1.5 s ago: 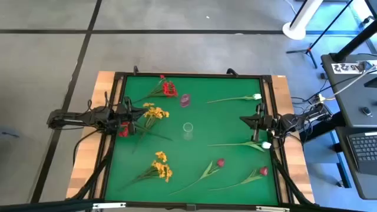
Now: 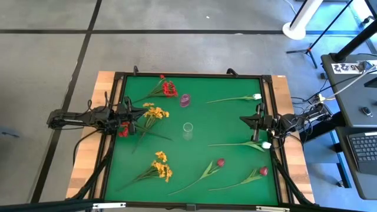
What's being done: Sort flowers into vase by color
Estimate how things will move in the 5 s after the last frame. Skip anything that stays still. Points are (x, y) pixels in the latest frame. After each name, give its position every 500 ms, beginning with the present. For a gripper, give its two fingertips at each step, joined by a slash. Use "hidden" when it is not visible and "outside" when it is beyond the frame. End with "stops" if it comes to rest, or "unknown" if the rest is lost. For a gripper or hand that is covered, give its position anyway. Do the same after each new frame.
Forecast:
red flower bunch: (161, 90) (161, 90) (161, 90) (161, 90) (161, 90) (161, 90) (161, 90) (161, 90) (157, 57) (167, 61) (177, 66)
robot's left gripper: (148, 110)/(148, 110) (148, 110)/(148, 110) (148, 110)/(148, 110) (146, 104)/(146, 104) (142, 82)/(144, 85) (144, 88)/(148, 92) (144, 93)/(148, 96) (144, 97)/(147, 100) (151, 71)/(151, 71) (181, 79)/(181, 79) (188, 86)/(188, 86)

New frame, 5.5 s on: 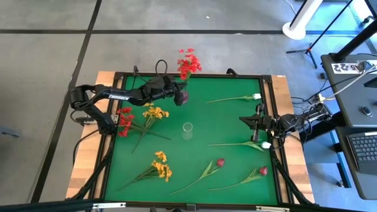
red flower bunch: (187, 71) (186, 71) (186, 71) (189, 74) (193, 77) stops
robot's left gripper: (187, 84)/(187, 84) (184, 80)/(184, 80) (184, 82)/(185, 83) (177, 87)/(181, 91) (157, 99)/(162, 102) (145, 130)/(151, 130) (137, 135)/(143, 134) (145, 133)/(150, 131) (147, 133)/(150, 130) (139, 133)/(143, 130) (140, 130)/(144, 127)

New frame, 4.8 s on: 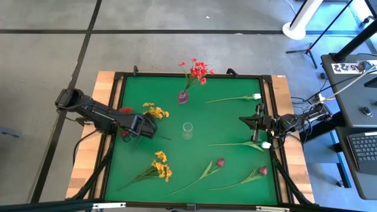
red flower bunch: (135, 125) (141, 118) (146, 100) (157, 75) (183, 80) (185, 70) (185, 67) (188, 74) (191, 77) stops
robot's left gripper: (139, 130)/(143, 127) (142, 128)/(143, 127) (149, 110)/(149, 110) (159, 86)/(159, 86) (186, 92)/(186, 92) (184, 78)/(184, 78) (183, 74)/(183, 74) (183, 76)/(184, 76) (185, 79)/(188, 83) (172, 86)/(177, 91) (172, 114)/(175, 121)

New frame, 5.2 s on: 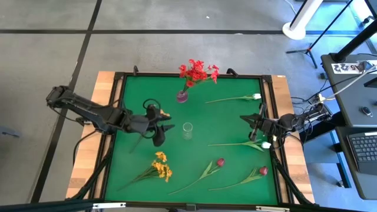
yellow flower bunch: (153, 171) (153, 171) (153, 171) (153, 171) (153, 171) (152, 168) (158, 157) (175, 135) (193, 115) (199, 107) (196, 107)
robot's left gripper: (172, 119)/(174, 126) (167, 120)/(170, 126) (146, 124)/(151, 128) (150, 126)/(155, 130) (148, 152)/(151, 157) (140, 172)/(143, 178) (150, 168)/(150, 168) (175, 137)/(175, 137) (201, 116)/(201, 116) (196, 116)/(196, 116) (192, 116)/(192, 117)
robot's right gripper: (240, 117)/(240, 117) (240, 126)/(240, 126) (250, 120)/(250, 120) (241, 119)/(242, 116) (238, 120)/(239, 113) (239, 113)/(241, 106) (239, 113)/(241, 107) (239, 114)/(241, 108) (239, 117)/(240, 110) stops

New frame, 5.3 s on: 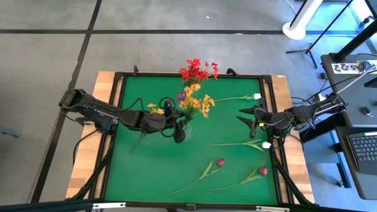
yellow flower bunch: (194, 108) (195, 112) (195, 116) (195, 119) stops
white tulip: (239, 98) (239, 98) (239, 98) (240, 98) (244, 94) (248, 90) (247, 83) (236, 82) (223, 88) (217, 91) (216, 91)
robot's left gripper: (191, 114)/(193, 118) (183, 110)/(189, 121) (178, 112)/(183, 124) (173, 115)/(178, 127) (164, 117)/(170, 129) (166, 111)/(173, 122) (176, 98)/(180, 111) (186, 83)/(189, 93) (196, 85)/(198, 92) (200, 94)/(202, 101) (201, 96)/(202, 100)
robot's right gripper: (237, 117)/(239, 110) (242, 109)/(245, 103) (241, 103)/(243, 97) (240, 100)/(242, 95) (243, 98)/(244, 97) (254, 94)/(254, 94) (257, 84)/(257, 84) (242, 81)/(242, 81) (226, 87)/(226, 87) (222, 89)/(222, 89) (222, 89)/(222, 89)

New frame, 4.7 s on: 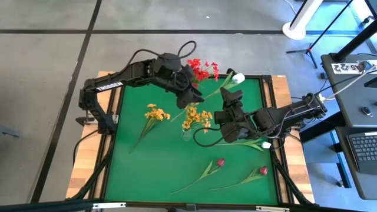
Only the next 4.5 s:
white tulip: (216, 91) (216, 91) (216, 91) (217, 91) (213, 76) (193, 87) (160, 115) (186, 109) (196, 111) (197, 114)
robot's left gripper: (201, 95)/(203, 100) (201, 97)/(202, 100) (200, 102)/(200, 104) (199, 100)/(200, 100) (194, 83)/(194, 83) (180, 104)/(180, 104) (162, 128)/(162, 128) (186, 119)/(186, 119) (193, 119)/(193, 119) (192, 122)/(193, 125)
robot's right gripper: (222, 89)/(222, 89) (222, 89)/(222, 89) (221, 89)/(221, 89) (221, 90)/(221, 89) (225, 106)/(230, 95) (235, 119)/(240, 106) (235, 137)/(235, 125) stops

